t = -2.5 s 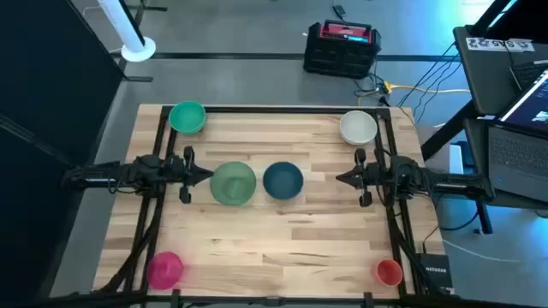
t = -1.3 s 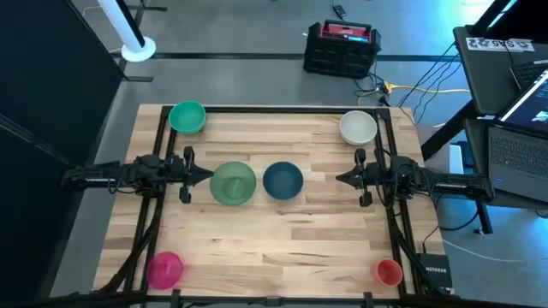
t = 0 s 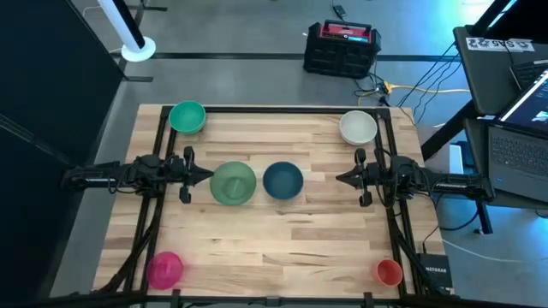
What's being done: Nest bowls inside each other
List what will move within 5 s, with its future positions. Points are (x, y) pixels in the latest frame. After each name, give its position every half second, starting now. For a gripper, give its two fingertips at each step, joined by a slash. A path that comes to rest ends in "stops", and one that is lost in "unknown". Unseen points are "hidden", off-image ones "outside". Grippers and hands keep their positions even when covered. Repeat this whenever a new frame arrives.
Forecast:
teal green bowl: (188, 117) (188, 117) (188, 117) (188, 117) (188, 117) (188, 117) (188, 117) (188, 117) (190, 116) (192, 115) (216, 137)
robot's left gripper: (214, 174)/(214, 174) (214, 174)/(214, 174) (214, 174)/(214, 174) (210, 166)/(210, 166) (185, 124)/(185, 124) (186, 97)/(193, 100) (196, 104)/(205, 111) (197, 119)/(204, 125) (195, 127)/(202, 133) (204, 129)/(204, 130) (229, 153)/(229, 153)
robot's right gripper: (336, 178)/(336, 178) (336, 178)/(336, 178) (336, 178)/(336, 178) (336, 175)/(336, 175) (336, 167)/(336, 167) (346, 144)/(346, 144) (350, 140)/(350, 140) (348, 141)/(348, 141) stops

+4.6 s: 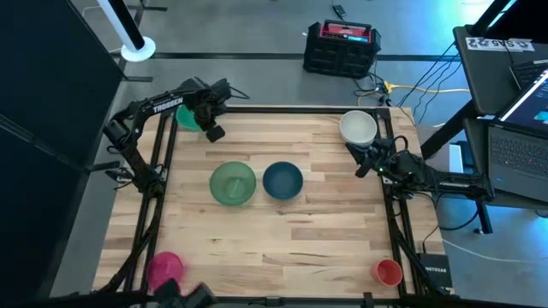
teal green bowl: (193, 115) (220, 144) (237, 173) (234, 181) stops
dark blue bowl: (283, 181) (283, 181) (283, 181) (283, 181) (283, 181) (283, 181) (283, 181) (280, 174) (276, 163) (246, 167) (235, 179)
robot's left gripper: (207, 129)/(207, 129) (230, 167)/(230, 167) (240, 196)/(240, 196) (239, 202)/(239, 202) (236, 199)/(237, 204) (267, 185)/(266, 195) (272, 189)/(267, 197) (274, 193)/(270, 200) (271, 186)/(271, 186) (244, 187)/(244, 187) (240, 200)/(240, 200)

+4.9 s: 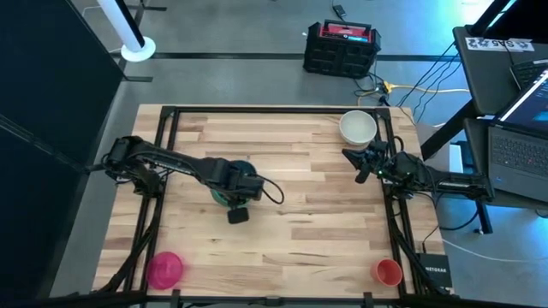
white bowl: (358, 127) (358, 127) (358, 127) (358, 127) (358, 127) (358, 127) (358, 127) (348, 130) (323, 137) (298, 144) (260, 157)
robot's left gripper: (241, 198)/(241, 198) (238, 200)/(238, 201) (250, 192)/(251, 198) (268, 147)/(269, 154) (255, 152)/(255, 158) (236, 143)/(237, 149) (223, 133)/(224, 139) (219, 130)/(221, 136) (220, 132)/(220, 133) (214, 138)/(214, 138) (200, 141)/(200, 141)
robot's right gripper: (342, 151)/(342, 151) (343, 151)/(343, 151) (343, 151)/(343, 151) (349, 143)/(349, 143) (362, 117)/(362, 117) (348, 128)/(357, 123) (342, 136)/(349, 131) (345, 142)/(347, 140) (338, 143)/(338, 143) (301, 153)/(301, 153) (260, 174)/(260, 174)

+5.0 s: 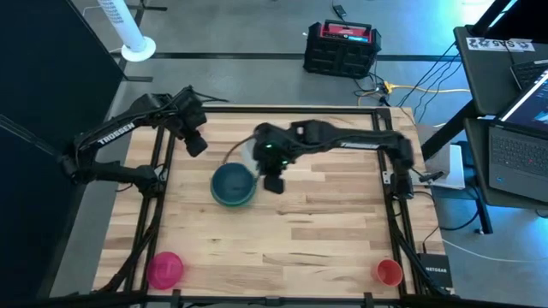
white bowl: (260, 157) (238, 169) (235, 179) stops
robot's left gripper: (200, 141)/(200, 141) (197, 139)/(197, 140) (197, 139)/(197, 140) (197, 139)/(197, 140) (197, 139)/(197, 140) (197, 139)/(197, 139) (197, 140)/(197, 140) (187, 153)/(187, 153) (180, 187)/(179, 192) (174, 230)/(171, 237) (173, 249)/(169, 255)
robot's right gripper: (260, 174)/(260, 174) (232, 184)/(232, 184) (231, 194)/(231, 194) (227, 194)/(230, 188) (231, 197)/(233, 189) (235, 200)/(238, 193) (228, 189)/(230, 181) (262, 178)/(264, 168) (310, 173)/(317, 163) (328, 208)/(335, 200) (332, 211)/(338, 202)

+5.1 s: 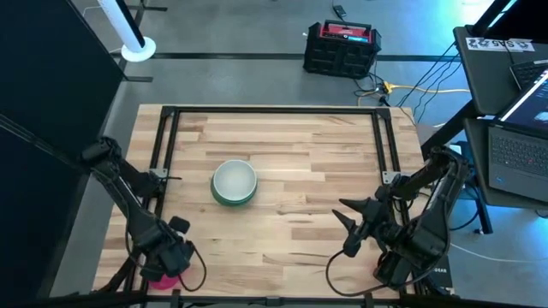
pink bowl: (164, 270) (164, 270) (164, 270) (197, 263) (228, 198) (233, 171) (233, 179) stops
robot's left gripper: (173, 251)/(170, 257) (179, 253)/(175, 259) (175, 255)/(174, 256) (201, 245)/(201, 245) (232, 173)/(232, 173) (228, 155)/(228, 155) (231, 165)/(231, 165) (233, 168)/(234, 173) (236, 154)/(238, 160) (242, 178)/(242, 186) (241, 202)/(240, 210)
robot's right gripper: (333, 210)/(339, 201) (333, 209)/(339, 200) (333, 209)/(339, 200) (334, 209)/(340, 200) (332, 212)/(338, 203) (331, 215)/(337, 206) (331, 214)/(337, 205) (331, 214)/(337, 205) (333, 216)/(339, 206) (340, 231)/(345, 222) (368, 264)/(374, 257)

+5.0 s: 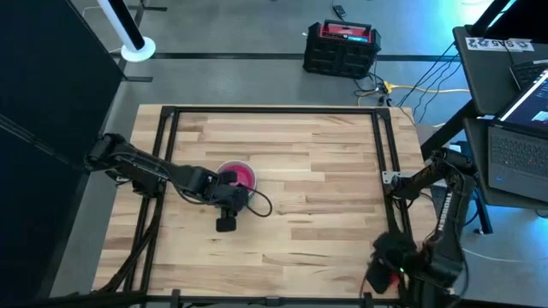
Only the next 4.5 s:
red cup: (387, 273) (387, 273) (386, 273) (380, 273) (348, 266) hidden hidden hidden hidden (297, 181)
robot's left gripper: (241, 202)/(240, 210) (247, 203)/(246, 211) (247, 203)/(246, 211) (244, 203)/(243, 210) (241, 205)/(240, 212) (231, 203)/(230, 209) (230, 202)/(229, 208) (229, 202)/(228, 207) (228, 201)/(228, 207) (214, 199)/(214, 200)
robot's right gripper: (368, 264)/(374, 257) (378, 286)/(384, 280) (380, 280)/(387, 274) (372, 277)/(376, 272) (341, 272)/(341, 272) (304, 212)/(304, 212) (296, 180)/(296, 180) (295, 194)/(295, 193) (291, 197)/(294, 191) (293, 187)/(294, 182)

